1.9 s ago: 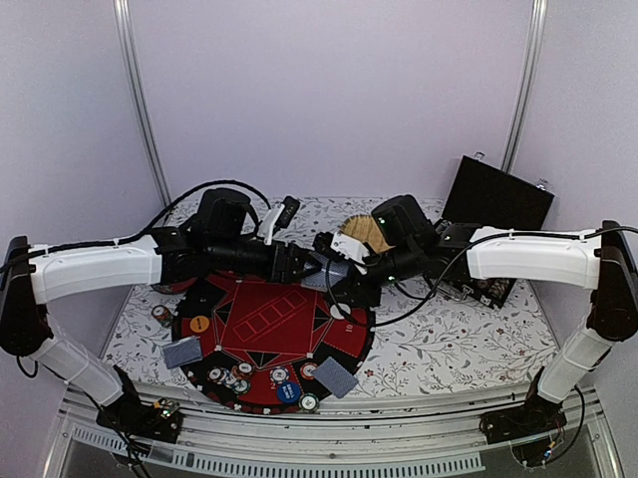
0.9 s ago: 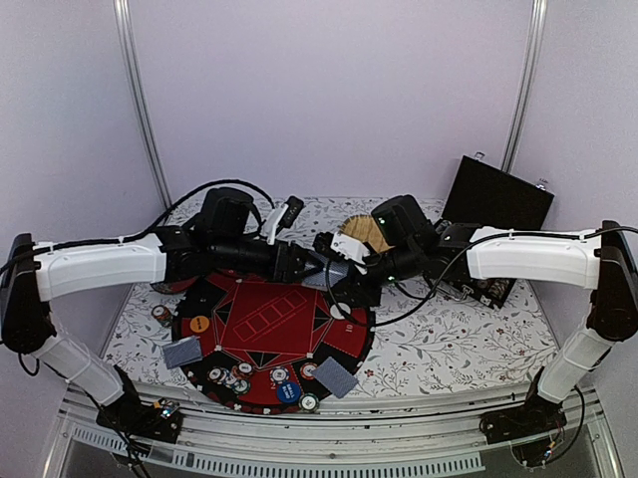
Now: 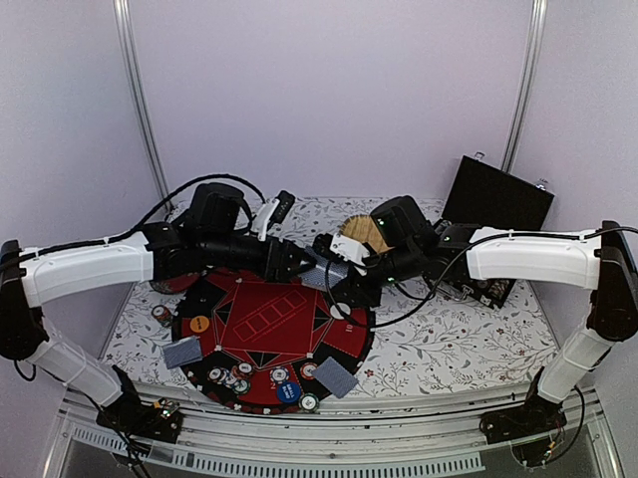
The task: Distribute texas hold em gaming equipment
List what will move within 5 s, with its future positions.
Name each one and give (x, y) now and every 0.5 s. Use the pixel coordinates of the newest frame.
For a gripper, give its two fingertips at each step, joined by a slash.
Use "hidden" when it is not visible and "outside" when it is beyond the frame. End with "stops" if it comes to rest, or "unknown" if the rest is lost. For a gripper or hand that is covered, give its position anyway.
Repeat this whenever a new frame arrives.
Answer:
blue-backed card deck: (326, 274) (326, 274) (329, 271) (347, 256) (364, 240) (368, 242) (372, 245) (372, 245) (344, 264) (325, 274) (323, 275)
blue-backed playing card: (324, 271) (321, 268) (318, 272) (303, 295) (288, 318) (314, 344) (343, 370) (344, 375) stops
clubs playing card: hidden hidden hidden hidden (365, 238) (368, 240) (372, 243) (372, 243) (344, 261) (325, 270) (321, 269)
robot's left gripper: (300, 258)/(314, 263) (303, 258)/(306, 259) (303, 259)/(303, 259) (273, 239)/(273, 239) (264, 304)/(264, 304) (325, 353)/(325, 353) (332, 361)/(332, 361) (324, 332)/(335, 340) (291, 244)/(313, 254) (293, 262)/(318, 270) (292, 256)/(311, 263)
robot's right gripper: (326, 297)/(331, 280) (326, 297)/(331, 280) (328, 297)/(333, 280) (344, 288)/(350, 272) (364, 264)/(373, 250) (369, 267)/(378, 253) (370, 269)/(379, 255) (371, 270)/(379, 256) (348, 287)/(355, 271) (323, 298)/(329, 280) (323, 298)/(329, 280)

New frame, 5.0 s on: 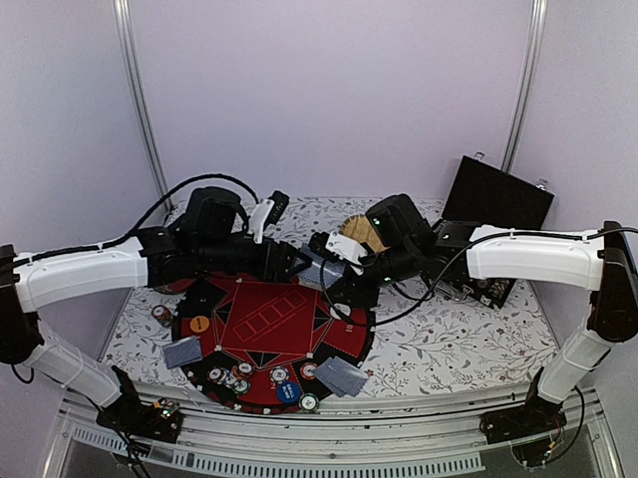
blue-backed card deck: (323, 275) (323, 275) (331, 272) (339, 269) (343, 266) stops
clubs playing card: (321, 269) (315, 266) (283, 255) (251, 244) (246, 294) (250, 334) (252, 346) (239, 340) (234, 340) stops
robot's left gripper: (293, 256)/(310, 263) (299, 259)/(302, 260) (295, 249)/(295, 249) (240, 225)/(240, 225) (234, 293)/(234, 293) (246, 339)/(246, 339) (249, 346)/(249, 346) (250, 345)/(250, 345) (243, 346)/(243, 346) (242, 339)/(253, 352) (264, 265)/(296, 281)
robot's right gripper: (323, 298)/(329, 280) (324, 297)/(329, 280) (328, 296)/(334, 279) (343, 292)/(350, 277) stops

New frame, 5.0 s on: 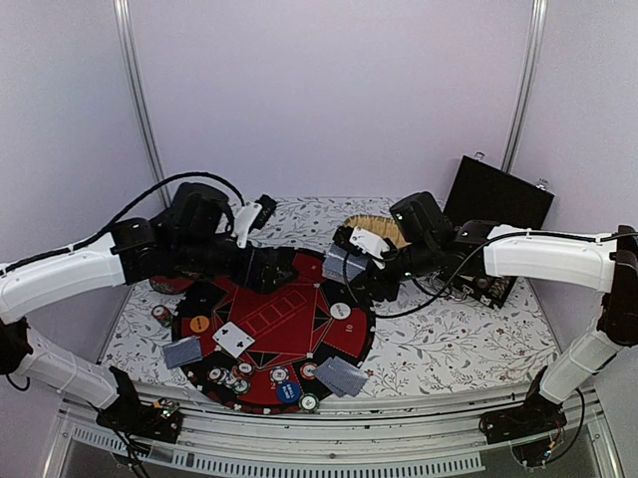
blue-backed card deck: (344, 265) (334, 267) (332, 268) (332, 268) (332, 267) (345, 261) (349, 257) stops
diamonds playing card: (344, 262) (332, 264) (329, 263) (324, 262) (322, 260) (285, 232) (263, 269) (259, 310) (262, 327) (262, 329) (257, 326)
robot's left gripper: (266, 261)/(297, 274) (296, 255)/(319, 259) (305, 260)/(317, 262) (297, 253)/(312, 256) (307, 256)/(307, 256) (282, 238)/(282, 238) (235, 266)/(235, 266) (245, 305)/(245, 305) (259, 324)/(259, 324) (262, 330)/(264, 332) (256, 321)/(268, 330)
robot's right gripper: (345, 290)/(352, 274) (333, 295)/(338, 278) (331, 292)/(337, 275) (331, 292)/(337, 275) (331, 290)/(337, 273) (346, 286)/(353, 271) (350, 282)/(357, 267) (353, 279)/(361, 264) stops

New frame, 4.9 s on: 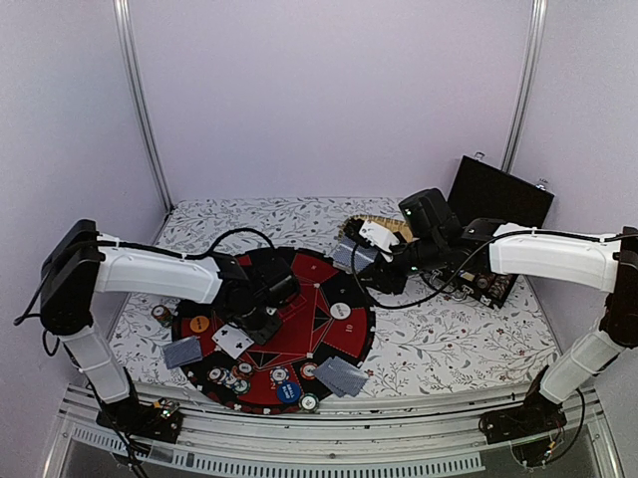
blue-backed card deck: (354, 257) (354, 256) (339, 264) (327, 270) (333, 266) (348, 257) (359, 253) (364, 252) (366, 251) (366, 251) (355, 255)
diamonds playing card: (353, 255) (353, 254) (336, 259) (319, 262) (302, 265) (280, 279) (274, 299) (280, 310) (278, 313) (271, 310) (271, 310)
blue-backed playing card: hidden hidden hidden hidden (331, 261) (346, 254) (358, 250) (363, 249) (365, 249) (365, 249) (351, 251)
robot's left gripper: (256, 323)/(267, 333) (267, 265)/(297, 279) (300, 255)/(322, 265) (299, 249)/(308, 253) (295, 245)/(295, 245) (246, 227)/(246, 227) (260, 285)/(260, 285) (277, 306)/(277, 306) (276, 311)/(286, 319) (278, 283)/(301, 297) (306, 234)/(333, 246)
robot's right gripper: (356, 280)/(364, 264) (354, 280)/(362, 265) (329, 297)/(334, 280) (327, 293)/(332, 276) (330, 293)/(336, 276) (350, 280)/(357, 264) (356, 278)/(364, 262) (363, 277)/(371, 261) (365, 276)/(373, 260) (365, 276)/(373, 260) (353, 285)/(360, 269)

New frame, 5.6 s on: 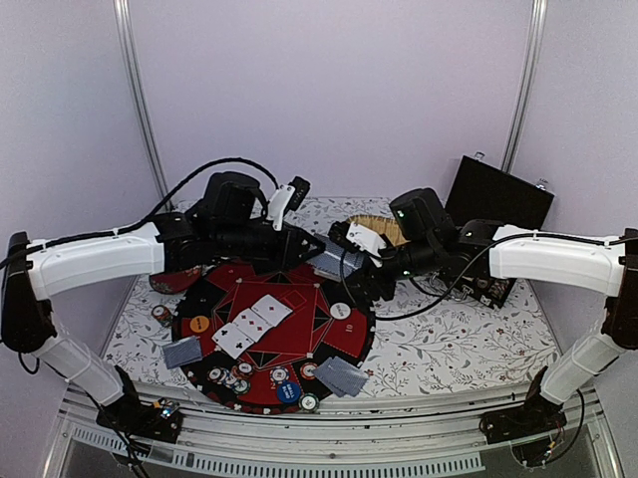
blue-backed card deck: (339, 262) (343, 259) (356, 256) (361, 256) (361, 256) (361, 256) (361, 256) (361, 257) (359, 258) (351, 260) (349, 261)
blue-backed playing card: (331, 255) (312, 240) (290, 248) (293, 281) (295, 295) stops
blue-backed playing card: hidden (343, 256) (355, 253) (360, 253) (360, 254) (360, 254) (360, 254) (360, 255) (358, 256) (350, 257) (345, 257)
robot's left gripper: (314, 243)/(322, 247) (305, 235)/(305, 235) (266, 219)/(266, 219) (290, 278)/(290, 278) (287, 288)/(287, 288) (287, 286)/(287, 286) (288, 287)/(288, 287) (282, 283)/(290, 289) (297, 212)/(316, 224) (328, 238)/(346, 248) (330, 238)/(339, 244)
robot's right gripper: (338, 288)/(344, 271) (340, 285)/(347, 267) (358, 281)/(365, 265) (360, 281)/(367, 264) (360, 281)/(367, 265) (360, 282)/(367, 265) (360, 282)/(367, 265) (360, 283)/(367, 267) (359, 284)/(366, 267) (347, 285)/(353, 269) (348, 284)/(355, 268)

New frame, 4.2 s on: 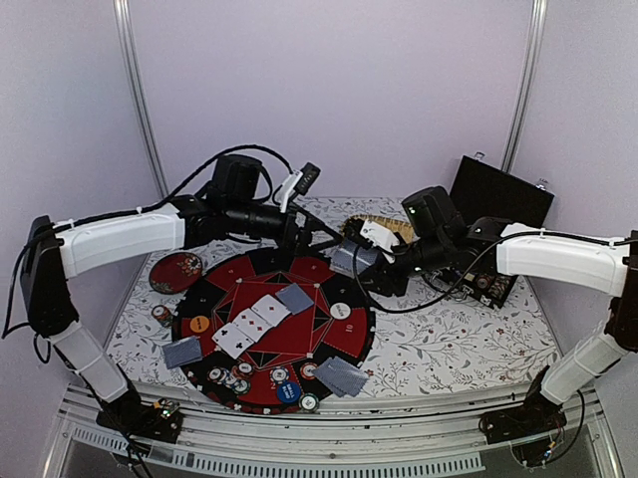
blue-backed card deck: (353, 260) (350, 261) (349, 261) (349, 261) (360, 261) (369, 263) (375, 265) (378, 269) (391, 288) (398, 301) (401, 302)
blue-backed playing card: (352, 257) (348, 257) (344, 256) (340, 252) (319, 226) (315, 248) (317, 281) stops
robot's left gripper: (322, 226)/(340, 239) (332, 239)/(344, 246) (327, 236)/(337, 243) (329, 239)/(329, 239) (305, 219)/(305, 219) (292, 236)/(292, 236) (307, 275)/(307, 275) (309, 277)/(309, 277) (312, 276)/(312, 276) (309, 271)/(312, 277) (300, 236)/(309, 246)
robot's right gripper: (352, 284)/(359, 268) (347, 285)/(354, 269) (348, 284)/(355, 268) (348, 284)/(355, 268) (358, 284)/(365, 268) (372, 286)/(380, 271) (374, 287)/(382, 272) (375, 292)/(384, 277) (386, 312)/(398, 302) (394, 323)/(408, 317) (396, 322)/(413, 316)

